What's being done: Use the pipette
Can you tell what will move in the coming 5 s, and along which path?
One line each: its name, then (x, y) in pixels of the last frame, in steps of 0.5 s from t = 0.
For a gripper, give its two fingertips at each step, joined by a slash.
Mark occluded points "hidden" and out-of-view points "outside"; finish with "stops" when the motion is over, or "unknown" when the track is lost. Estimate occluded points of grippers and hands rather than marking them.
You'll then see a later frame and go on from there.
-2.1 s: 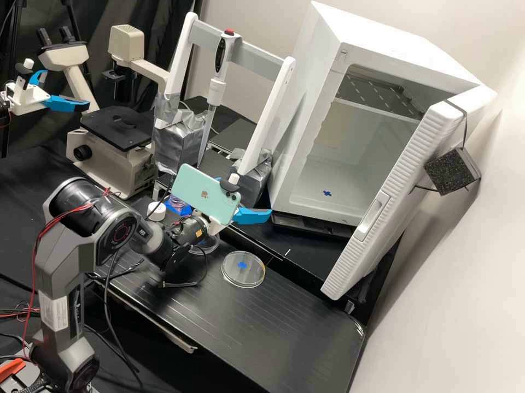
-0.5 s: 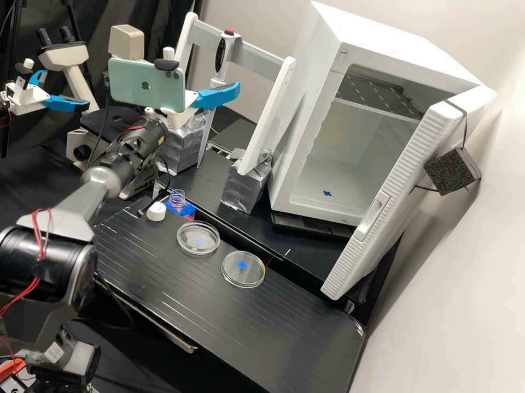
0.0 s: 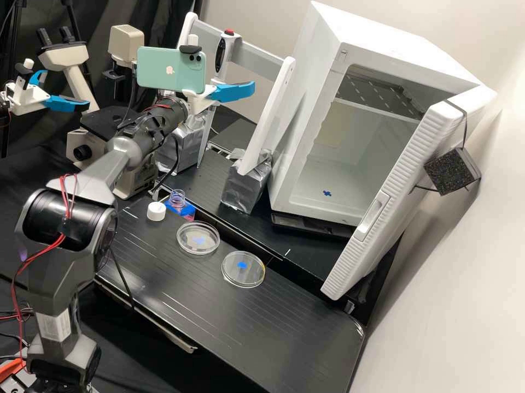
white pipette with red button: (216, 92) (216, 92) (216, 92) (216, 92) (218, 93) (221, 93) (214, 91) (226, 79) (221, 83) (207, 99) (203, 120)
robot's right gripper: (251, 87)/(194, 76) (232, 83)/(217, 80) (233, 87)/(218, 84) (236, 89)/(221, 86) (235, 92)/(220, 89) (234, 91)/(219, 88) (229, 88)/(213, 83) (240, 78)/(224, 72) (238, 76)/(221, 67) (219, 98)/(202, 90) (217, 120)/(202, 112)

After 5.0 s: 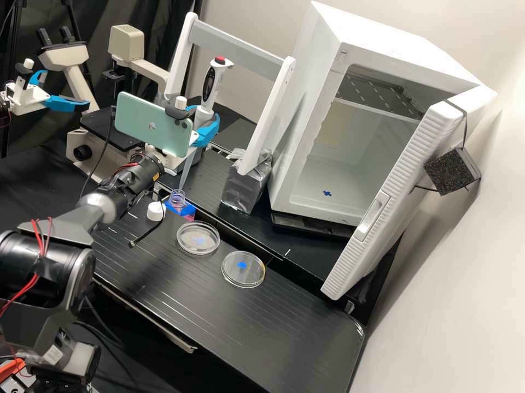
white pipette with red button: (203, 120) (206, 127) (203, 141) (198, 152) (193, 163) (195, 158) (199, 142) (203, 128) (207, 138) (212, 150) (209, 135)
robot's right gripper: (217, 120)/(202, 112) (220, 127)/(205, 119) (217, 142)/(203, 133) (211, 149)/(197, 141) (207, 166)/(194, 159) (208, 162)/(195, 154) (212, 145)/(198, 136) (220, 116)/(203, 105) (227, 141)/(210, 132) (229, 149)/(212, 140) (221, 143)/(204, 136)

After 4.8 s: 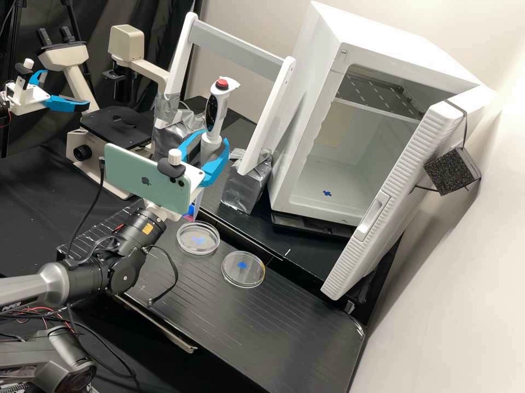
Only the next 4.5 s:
white pipette with red button: (208, 148) (209, 116) (210, 85) (211, 66) (211, 71) (212, 78) (212, 86) (212, 90) stops
robot's right gripper: (226, 147)/(209, 139) (221, 141)/(203, 133) (229, 89)/(210, 82) (231, 68)/(214, 63) (233, 73)/(216, 70) (234, 83)/(218, 79) (230, 91)/(215, 86) (248, 100)/(190, 85) (251, 121)/(190, 93) (252, 164)/(190, 125)

